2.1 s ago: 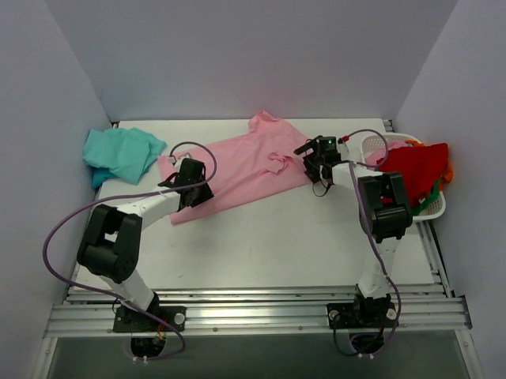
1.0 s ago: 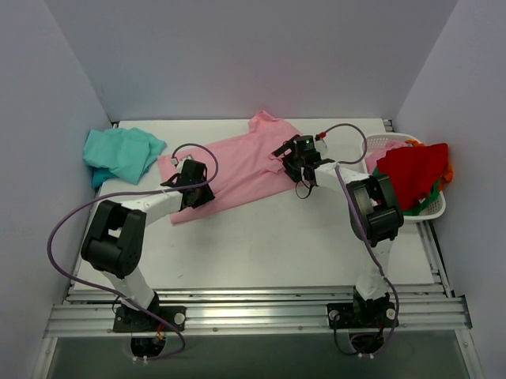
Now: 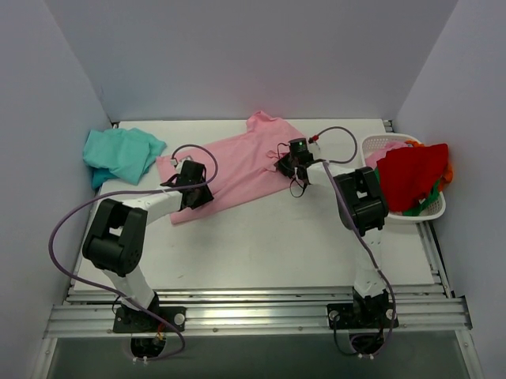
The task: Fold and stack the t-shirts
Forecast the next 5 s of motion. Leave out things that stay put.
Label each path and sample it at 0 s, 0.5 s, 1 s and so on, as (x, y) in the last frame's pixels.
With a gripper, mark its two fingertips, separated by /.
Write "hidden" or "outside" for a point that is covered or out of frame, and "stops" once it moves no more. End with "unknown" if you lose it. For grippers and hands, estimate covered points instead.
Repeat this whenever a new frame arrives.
pink t-shirt: (240, 167) (239, 167) (236, 166) (236, 166) (240, 166) (240, 166) (240, 166) (240, 166) (240, 166) (245, 165) (256, 171)
robot's left gripper: (203, 201)/(210, 197) (202, 202)/(210, 198) (202, 199)/(210, 196) (203, 198)/(209, 194) (176, 197)/(191, 188) (182, 227)/(197, 216) (178, 231)/(191, 217) (177, 223)/(189, 209) (178, 216)/(189, 202) (185, 210)/(186, 208) (186, 210)/(186, 210)
robot's right gripper: (275, 164)/(276, 165) (271, 154)/(272, 155) (252, 141)/(258, 150) (251, 138)/(263, 153) (308, 130)/(320, 146) (319, 168)/(332, 184) (308, 172)/(321, 188) (304, 160)/(316, 175) (310, 161)/(311, 162) (317, 163)/(317, 164) (330, 184)/(331, 185)

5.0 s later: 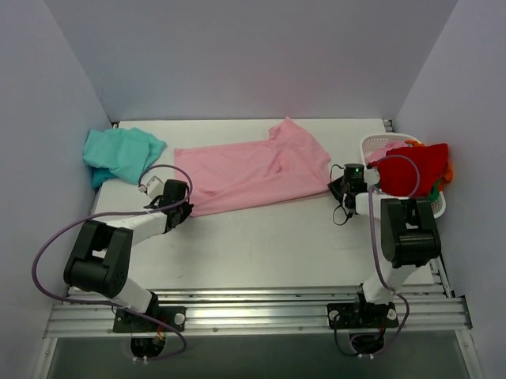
pink t-shirt: (256, 171) (267, 190) (264, 208) stops
robot's left gripper: (186, 210)/(186, 210) (184, 217)/(184, 217) (171, 234)/(184, 220) (168, 224)/(186, 208) (166, 180)/(183, 167) (172, 178)/(187, 166) (174, 175)/(189, 164) (175, 175)/(190, 164) (176, 175)/(190, 164) (176, 175)/(190, 164) (168, 172)/(183, 161)
robot's right gripper: (330, 184)/(331, 185) (344, 203)/(345, 205) (346, 217)/(361, 237) (342, 202)/(358, 220) (319, 145)/(334, 159) (295, 138)/(308, 151) (296, 139)/(310, 151) (307, 144)/(323, 155) (302, 149)/(315, 158) (308, 156)/(309, 157) (309, 157)/(310, 158)

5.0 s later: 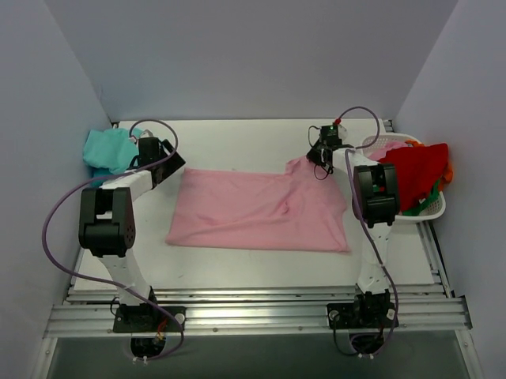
pink t-shirt: (264, 208) (264, 208) (264, 208) (264, 207) (263, 206) (260, 206) (256, 214) (255, 221) stops
robot's left gripper: (169, 172)/(183, 161) (175, 177)/(189, 166) (189, 173)/(192, 170) (190, 171)/(190, 171) (186, 161)/(186, 161) (180, 168)/(180, 168) (174, 184)/(174, 184) (168, 205)/(171, 203) (149, 221)/(169, 206) (163, 211)/(184, 198) (165, 206)/(182, 194)
robot's right gripper: (309, 157)/(310, 158) (310, 157)/(312, 157) (311, 156)/(312, 157) (312, 157)/(313, 158) (317, 148)/(318, 149) (325, 156)/(326, 157) (325, 177)/(326, 178) (329, 214)/(330, 215) (323, 222)/(342, 237) (318, 203)/(334, 215) (315, 199)/(332, 211)

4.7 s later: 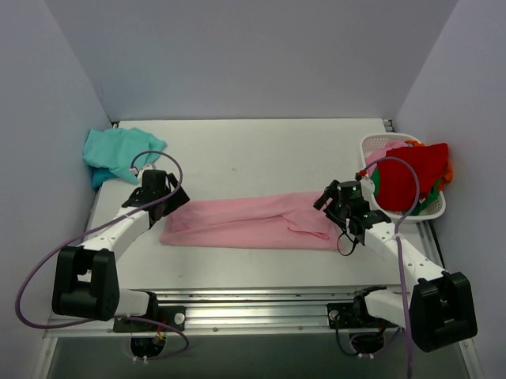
pink t-shirt: (256, 223) (256, 223) (256, 223) (255, 221) (248, 218) (235, 211) (248, 205) (265, 201) (269, 199) stops
robot's left gripper: (164, 211)/(185, 198) (166, 207)/(183, 196) (169, 209)/(181, 200) (176, 202)/(176, 202) (169, 194)/(169, 194) (156, 178)/(166, 165) (196, 140)/(212, 128) (262, 160)/(280, 159) (255, 150)/(273, 147) (247, 200)/(265, 194) (248, 192)/(267, 189)
robot's right gripper: (316, 203)/(332, 215) (314, 200)/(331, 211) (312, 199)/(329, 210) (315, 199)/(332, 210) (320, 198)/(337, 209) (320, 198)/(336, 210) (326, 191)/(342, 202) (331, 195)/(349, 207) (326, 191)/(343, 202) (287, 160)/(303, 170) (272, 160)/(287, 169)

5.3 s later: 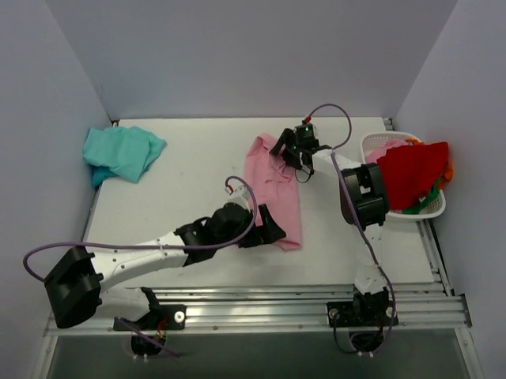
pink t-shirt: (270, 197) (272, 201) (273, 203) (273, 203) (273, 202) (273, 202) (272, 201) (272, 198) (270, 198) (253, 189) (230, 168)
robot's left gripper: (263, 237)/(284, 233) (262, 242)/(282, 235) (262, 245)/(282, 236) (272, 242)/(278, 239) (274, 241)/(277, 240) (275, 242)/(277, 241) (273, 245)/(274, 244) (270, 250)/(270, 250) (266, 253)/(266, 253) (192, 198)/(192, 198) (185, 139)/(185, 139)
robot's right gripper: (271, 154)/(286, 163) (278, 161)/(293, 170) (283, 165)/(299, 175) (283, 182)/(299, 191) (282, 183)/(295, 191) (287, 184)/(289, 185) (283, 166)/(284, 167) (298, 124)/(312, 139) (303, 128)/(319, 145) (299, 136)/(318, 152) (296, 139)/(317, 154)

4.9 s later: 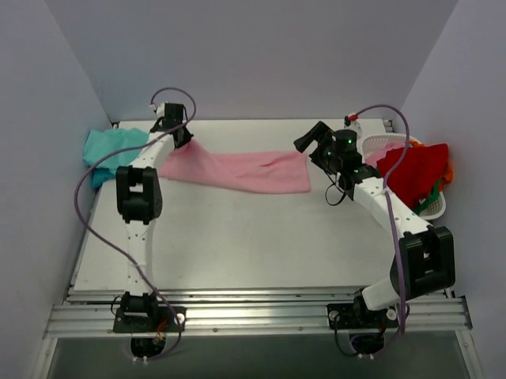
pink t-shirt: (232, 168) (227, 167) (226, 170) (225, 172) (224, 174) (246, 173) (265, 176) (267, 174) (270, 163) stops
robot's left gripper: (185, 141)/(185, 141) (177, 147)/(177, 147) (154, 174)/(171, 165) (142, 200)/(161, 186) (139, 192)/(159, 177) (148, 199)/(167, 185) (172, 200)/(193, 189) (190, 182)/(210, 172) (203, 140)/(219, 130) (180, 113)/(195, 100) (237, 206)/(254, 194)
robot's right gripper: (296, 141)/(316, 156) (275, 147)/(296, 160) (270, 149)/(291, 161) (259, 131)/(279, 142) (257, 158)/(265, 163) (290, 162)/(293, 164) (278, 193)/(280, 193) (279, 198)/(280, 199) (291, 194)/(293, 195) (300, 197)/(304, 198) (300, 190)/(324, 200)

